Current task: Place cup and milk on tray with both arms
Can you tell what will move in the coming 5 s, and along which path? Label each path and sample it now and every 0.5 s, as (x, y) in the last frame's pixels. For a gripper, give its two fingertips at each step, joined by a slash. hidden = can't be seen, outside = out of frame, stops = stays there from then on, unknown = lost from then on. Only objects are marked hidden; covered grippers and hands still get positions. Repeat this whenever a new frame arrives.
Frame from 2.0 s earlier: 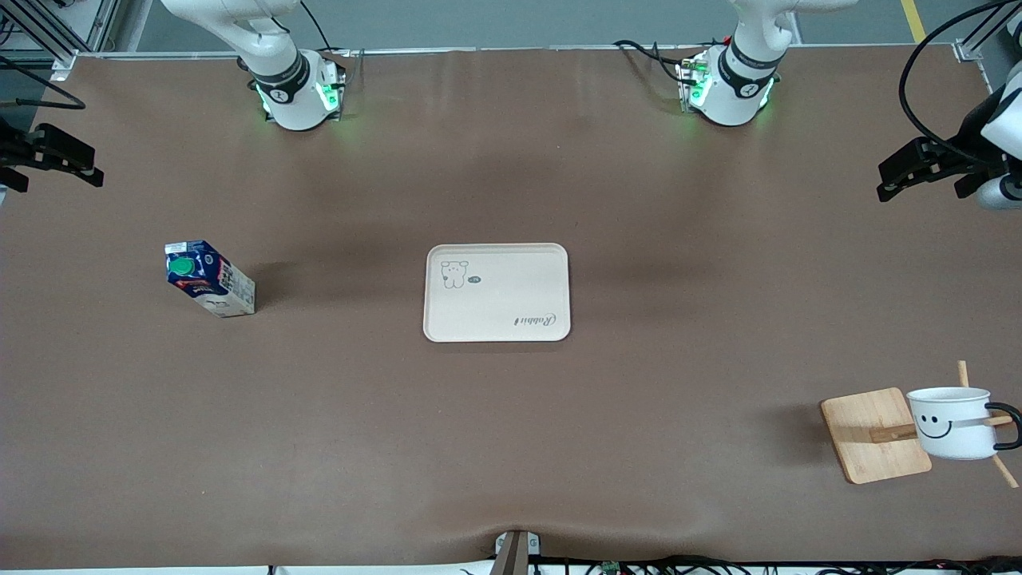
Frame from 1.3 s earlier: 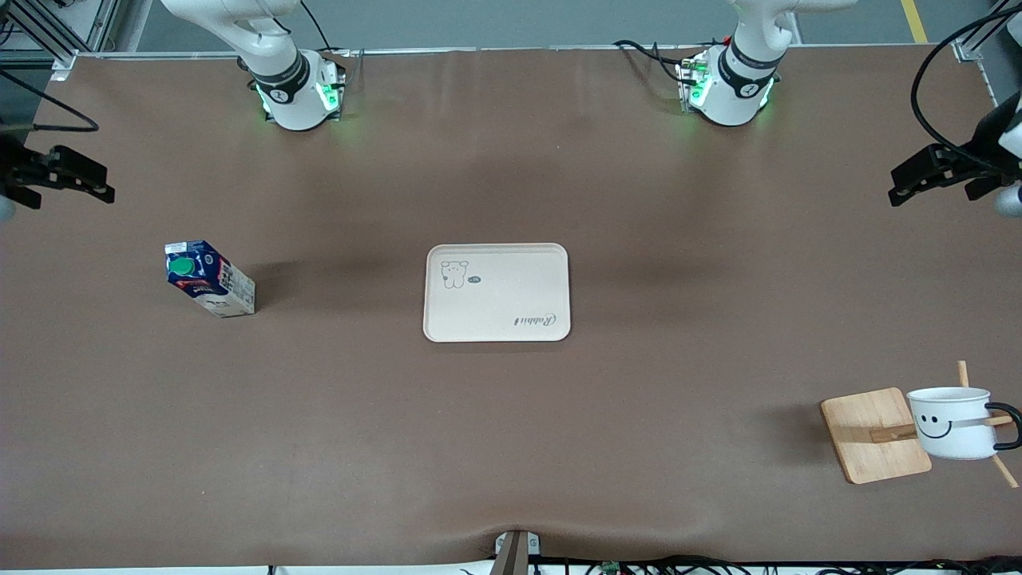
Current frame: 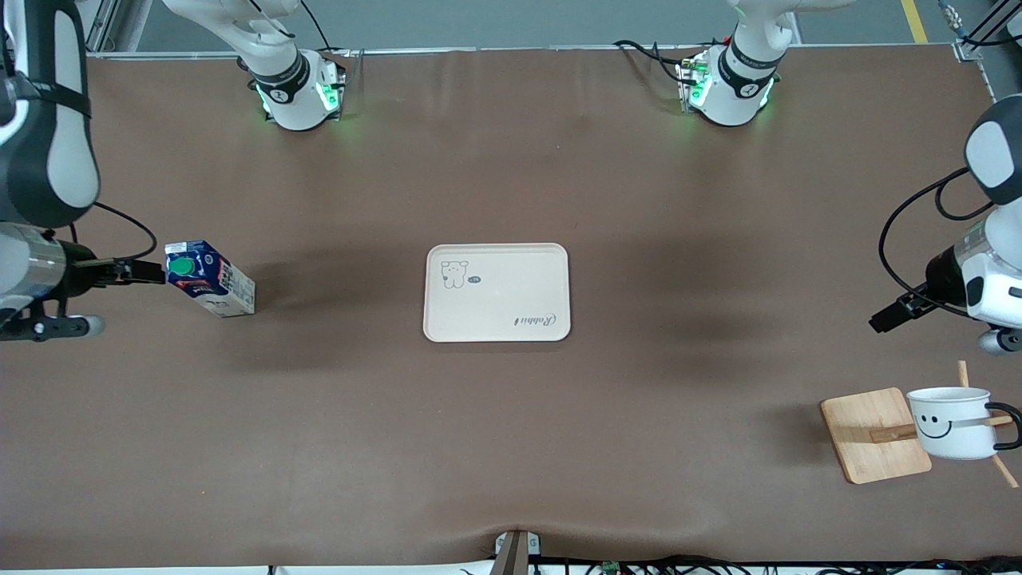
blue milk carton: (209, 280) (209, 280) (209, 280) (209, 280) (209, 280) (202, 272) (240, 265) (330, 264) (420, 264) (452, 265) (452, 267)
robot's left gripper: (876, 327)/(921, 301) (887, 354)/(927, 325) (894, 388)/(926, 366) (890, 402)/(919, 387) (903, 407)/(929, 395) (905, 413)/(925, 403) (912, 411)/(919, 408) (912, 410)/(916, 409) (916, 412)/(920, 410) (921, 412)/(925, 410) (906, 414)/(911, 412)
robot's right gripper: (105, 281)/(160, 278) (143, 290)/(191, 278) (156, 280)/(202, 271) (167, 271)/(212, 263) (177, 264)/(219, 257) (164, 256)/(200, 250) (198, 245)/(234, 235) (338, 216)/(376, 216) (433, 242)/(469, 241) (434, 251)/(470, 251) (435, 254)/(469, 254)

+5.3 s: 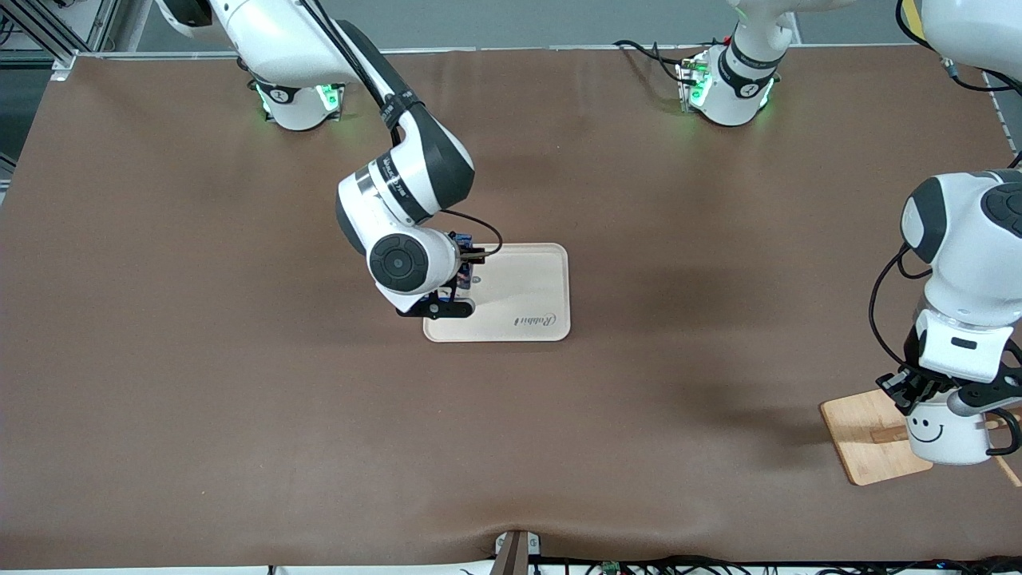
white smiley cup: (950, 428) (951, 412) (887, 404) (775, 380) (663, 356) (578, 331) (535, 305) (523, 298) (521, 292) (522, 283) (527, 285)
robot's left gripper: (903, 412)/(908, 410) (905, 396)/(909, 394) (846, 387)/(850, 386) (746, 367)/(750, 365) (622, 349)/(624, 346) (549, 338)/(550, 334) (524, 325)/(524, 321) (517, 325)/(517, 321) (513, 316)/(513, 313) (517, 305)/(517, 298) (518, 324)/(519, 284)
robot's right gripper: (437, 254)/(471, 254) (436, 251)/(479, 251) (430, 261)/(478, 261) (362, 278)/(414, 282) (214, 260)/(268, 274) (123, 220)/(190, 229) (89, 170)/(154, 178) (79, 175)/(142, 185) (59, 181)/(124, 187) stops

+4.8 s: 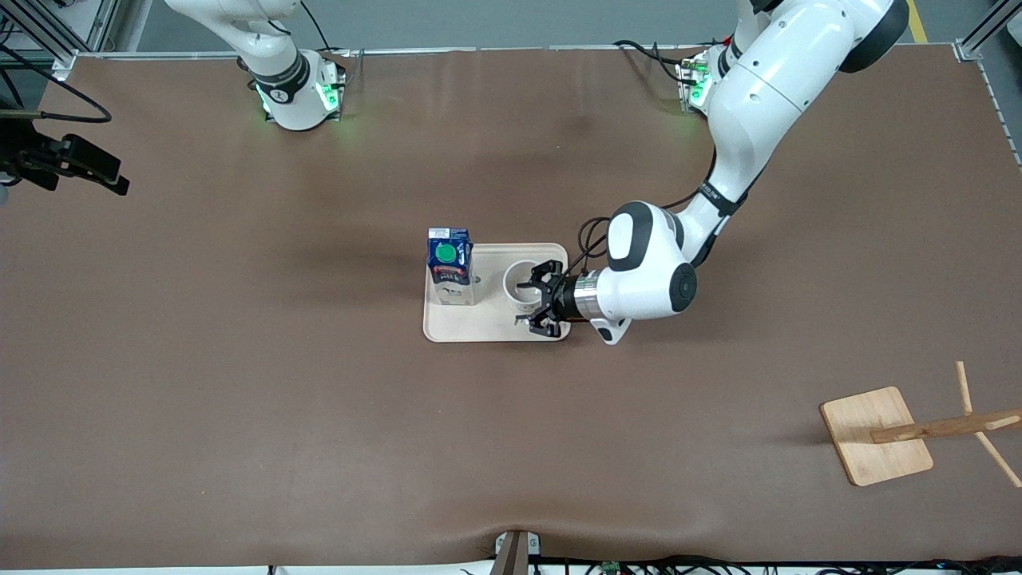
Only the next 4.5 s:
robot's left gripper: (517, 316)/(518, 288) (534, 328)/(540, 282) (598, 360)/(611, 313) (643, 371)/(672, 332) (786, 354)/(830, 323) (845, 274)/(907, 254) (860, 196)/(928, 184) (868, 172)/(937, 162) (871, 186)/(939, 179) (895, 180)/(964, 174)

